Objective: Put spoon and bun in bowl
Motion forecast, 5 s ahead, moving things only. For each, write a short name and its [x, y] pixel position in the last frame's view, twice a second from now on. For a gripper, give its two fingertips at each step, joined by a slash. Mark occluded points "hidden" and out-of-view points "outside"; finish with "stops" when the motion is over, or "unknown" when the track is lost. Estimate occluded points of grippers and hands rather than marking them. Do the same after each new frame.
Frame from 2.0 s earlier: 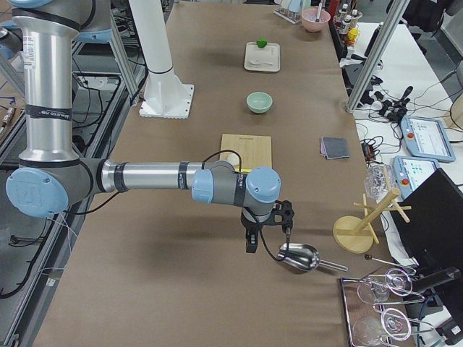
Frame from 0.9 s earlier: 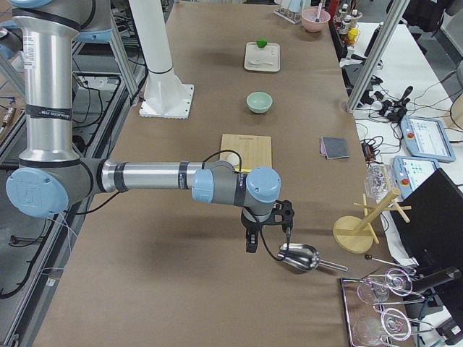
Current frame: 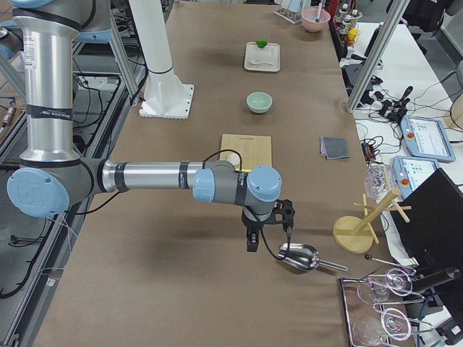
robot's left gripper: outside outside [272, 0]/[269, 5] [275, 13]/[274, 16] [276, 23]/[275, 29] [271, 36]/[271, 42] [266, 50]/[265, 57] [263, 58]/[262, 66] stops
robot's right gripper: [250, 220]/[250, 246] [250, 220]/[250, 246] [250, 218]/[249, 244] [251, 216]/[250, 242] [253, 212]/[253, 238] [260, 206]/[261, 231] [261, 203]/[262, 228] [261, 204]/[262, 229] [262, 199]/[264, 224] [263, 197]/[265, 221] [263, 192]/[265, 217]

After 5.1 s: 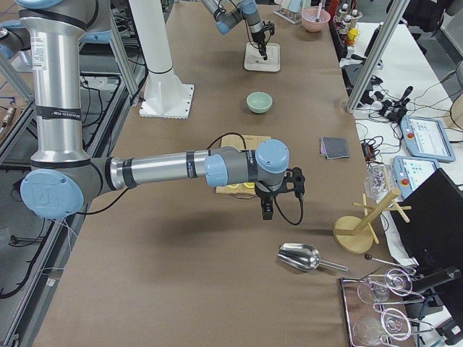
white spoon: [262, 59] [268, 58] [274, 56] [275, 60] [276, 64] [276, 68] [273, 78] [271, 86] [269, 95] [267, 100] [266, 103]
white round bun: hidden hidden [234, 159] [234, 159] [234, 159] [234, 159] [237, 153] [241, 145] [245, 137] [247, 135] [252, 121]
robot's left gripper: [263, 59]/[263, 61] [271, 54]/[271, 55] [276, 58]/[276, 59] [279, 64]/[279, 65] [278, 66]/[278, 67] [278, 69]/[278, 70] [276, 82]/[276, 83] [272, 93]/[272, 95] [272, 98]/[272, 99] [271, 96]/[271, 98] [267, 81]/[267, 87]
robot's right gripper: [263, 189]/[265, 213] [260, 160]/[262, 180] [252, 146]/[254, 164] [242, 143]/[243, 159] [237, 148]/[238, 162] [236, 155]/[237, 160] [240, 149]/[241, 152] [247, 139]/[247, 140] [248, 135]/[248, 137] [249, 133]/[249, 135] [254, 121]/[254, 123]

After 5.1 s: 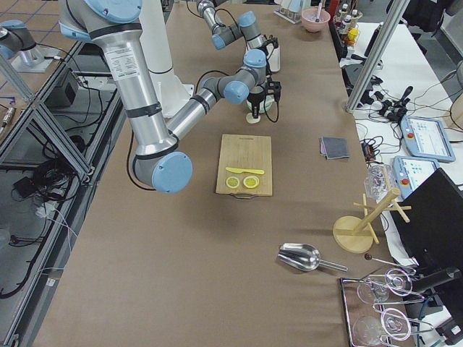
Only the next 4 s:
white round bun: [253, 118] [259, 99] [260, 94] [261, 97] [262, 100] hidden [262, 100] stops
robot's left gripper: [269, 76]/[269, 82] [284, 36]/[283, 43] [289, 10]/[286, 18] [289, 7]/[286, 15] [290, 1]/[288, 10] outside outside outside outside
robot's right gripper: [256, 116]/[256, 118] [262, 96]/[262, 98] [262, 92]/[262, 94] [261, 87]/[261, 95] [262, 100]/[265, 113] [266, 139]/[269, 155] [256, 185]/[258, 206] [241, 219]/[240, 246] [238, 224]/[235, 252]

